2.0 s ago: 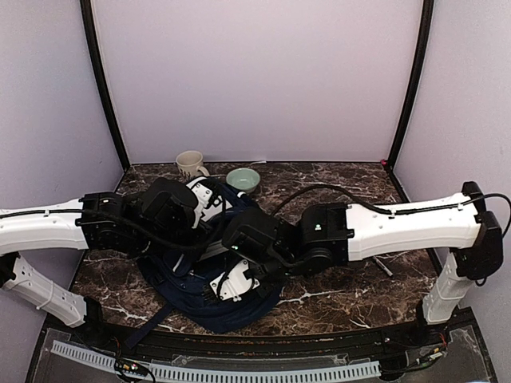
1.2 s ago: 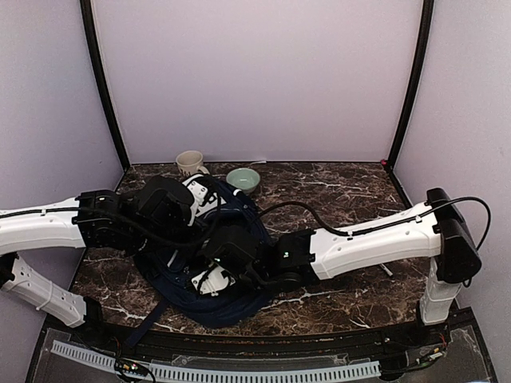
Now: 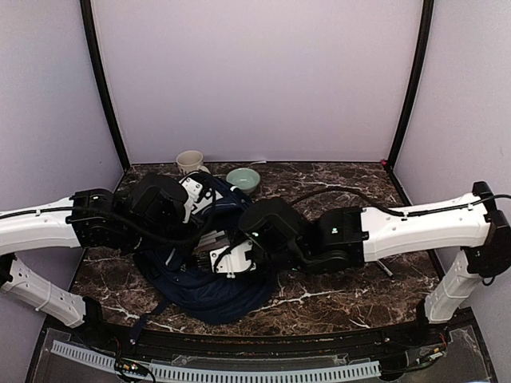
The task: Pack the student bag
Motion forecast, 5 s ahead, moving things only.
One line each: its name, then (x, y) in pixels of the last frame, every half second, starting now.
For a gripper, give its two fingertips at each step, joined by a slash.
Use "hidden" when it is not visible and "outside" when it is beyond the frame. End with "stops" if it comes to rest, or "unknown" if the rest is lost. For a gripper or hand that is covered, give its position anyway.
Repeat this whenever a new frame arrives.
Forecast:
left gripper: (192, 232)/(196, 228) (193, 233)/(197, 229) (202, 236)/(206, 232) (206, 238)/(210, 234) (210, 239)/(214, 235) (213, 241)/(217, 237) (214, 241)/(218, 237) (213, 240)/(217, 236) (211, 239)/(215, 235) (204, 236)/(208, 232) (201, 235)/(205, 231)
right gripper: (224, 250)/(227, 242) (307, 266)/(321, 267) (364, 252)/(374, 255) (369, 252)/(379, 256) (371, 255)/(380, 259) (371, 259)/(378, 262) (356, 260)/(360, 261) (308, 264)/(312, 263) (260, 267)/(263, 264) (219, 253)/(222, 249) (226, 249)/(230, 248)

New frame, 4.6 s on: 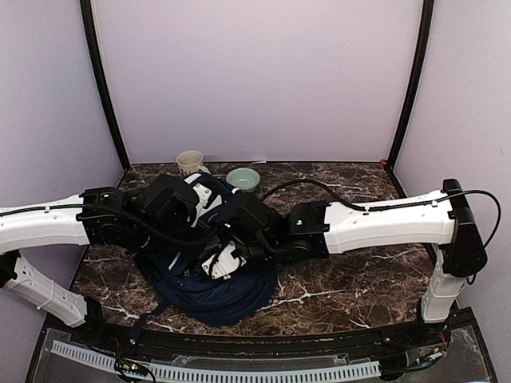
navy blue backpack: (208, 251) (208, 251) (209, 251) (209, 253) (212, 255) (218, 261) (253, 268) (260, 265) (265, 260) (269, 256) (269, 256)
pinkish book: (213, 250) (213, 250) (213, 250) (214, 252) (220, 258) (231, 271) (271, 282) hidden hidden hidden hidden
left gripper: (203, 235)/(207, 231) (200, 235)/(204, 231) (198, 236)/(202, 232) (203, 240)/(207, 236) (216, 251)/(220, 247) (228, 263)/(232, 260) (273, 270)/(277, 266) (266, 274)/(271, 269) (256, 278)/(261, 271) (248, 283)/(253, 276) (255, 301)/(259, 296)
right gripper: (207, 250)/(210, 246) (234, 249)/(238, 249) (257, 237)/(265, 241) (266, 209)/(278, 212) (263, 231)/(270, 235) (276, 247)/(281, 250) (318, 256)/(321, 259) (328, 249)/(331, 252) (336, 242)/(339, 244) (343, 235)/(346, 238) (340, 242)/(342, 245)

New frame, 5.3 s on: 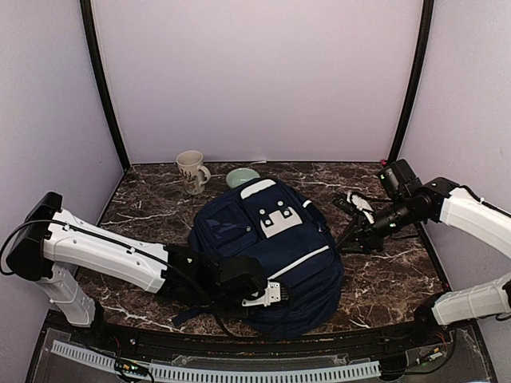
navy blue backpack: (269, 256) (272, 251) (275, 244) (275, 244) (275, 244) (274, 248) (266, 255) (264, 257) stops
pinkish book: hidden (311, 258) (314, 247) hidden hidden hidden hidden hidden hidden hidden hidden
left gripper: (259, 312)/(263, 309) (272, 299)/(276, 296) (273, 275)/(277, 272) (275, 268)/(279, 265) (275, 270)/(279, 267) (268, 286)/(272, 283) (236, 294)/(239, 290) (258, 296)/(262, 292) (286, 299)/(291, 293) (286, 305)/(293, 300) (291, 302)/(295, 299)
right gripper: (338, 246)/(340, 249) (335, 248)/(338, 251) (321, 256)/(324, 265) (303, 255)/(308, 263) (307, 256)/(310, 260) (331, 260)/(334, 263) (332, 262)/(335, 265) (330, 265)/(333, 268) stops

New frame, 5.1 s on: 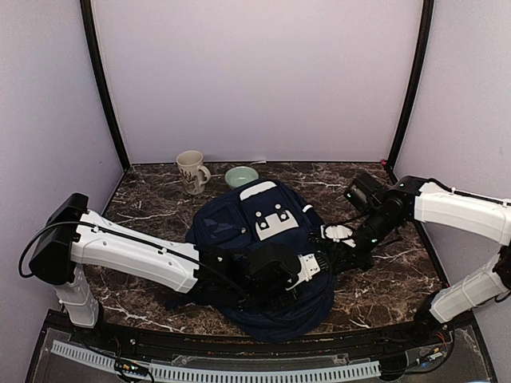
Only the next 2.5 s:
left gripper: (292, 302)/(295, 298) (284, 298)/(288, 293) (270, 282)/(277, 273) (238, 261)/(245, 248) (192, 235)/(197, 218) (147, 209)/(149, 189)
right gripper: (331, 269)/(335, 271) (331, 251)/(337, 255) (335, 224)/(347, 229) (345, 202)/(359, 211) (362, 184)/(371, 197) (378, 165)/(383, 183)

